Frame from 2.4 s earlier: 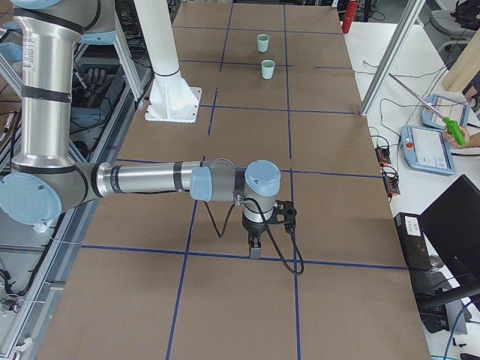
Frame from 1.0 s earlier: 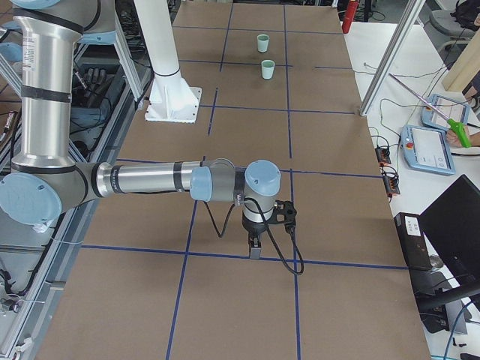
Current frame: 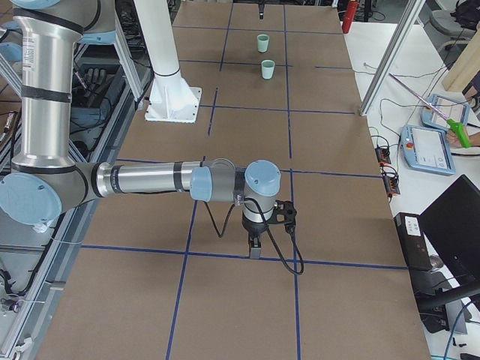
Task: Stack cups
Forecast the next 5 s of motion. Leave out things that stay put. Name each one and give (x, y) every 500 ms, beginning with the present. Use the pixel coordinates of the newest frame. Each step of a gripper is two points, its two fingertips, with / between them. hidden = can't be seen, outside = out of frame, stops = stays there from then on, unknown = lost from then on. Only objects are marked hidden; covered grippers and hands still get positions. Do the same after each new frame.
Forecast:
mint green cup: (263, 43) (263, 43) (263, 43) (263, 43) (263, 43) (264, 43) (270, 44) (275, 46) (273, 49) (270, 53) (269, 55)
robot's left gripper: (260, 18)/(260, 23) (262, 24)/(262, 30) (262, 31)/(262, 37) (260, 33)/(261, 39) (260, 38)/(260, 43) (261, 41)/(262, 41) (271, 33)/(271, 33) (271, 44)/(271, 44) (267, 50)/(267, 50) (265, 53)/(265, 53) (265, 53)/(265, 54)

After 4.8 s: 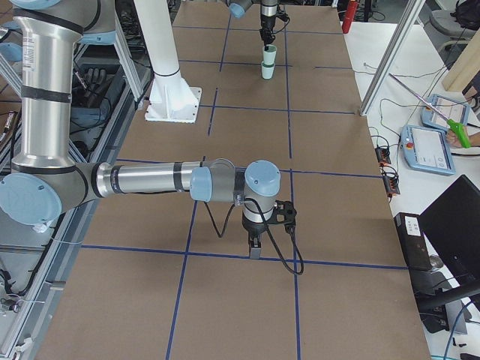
mint green cup: (269, 55) (269, 55) (269, 59) (268, 63) stops
robot's left gripper: (265, 53)/(265, 54) (265, 53)/(265, 54) (264, 53)/(266, 54) (263, 46)/(269, 51) (268, 24)/(272, 30) (266, 4)/(266, 11) outside stops

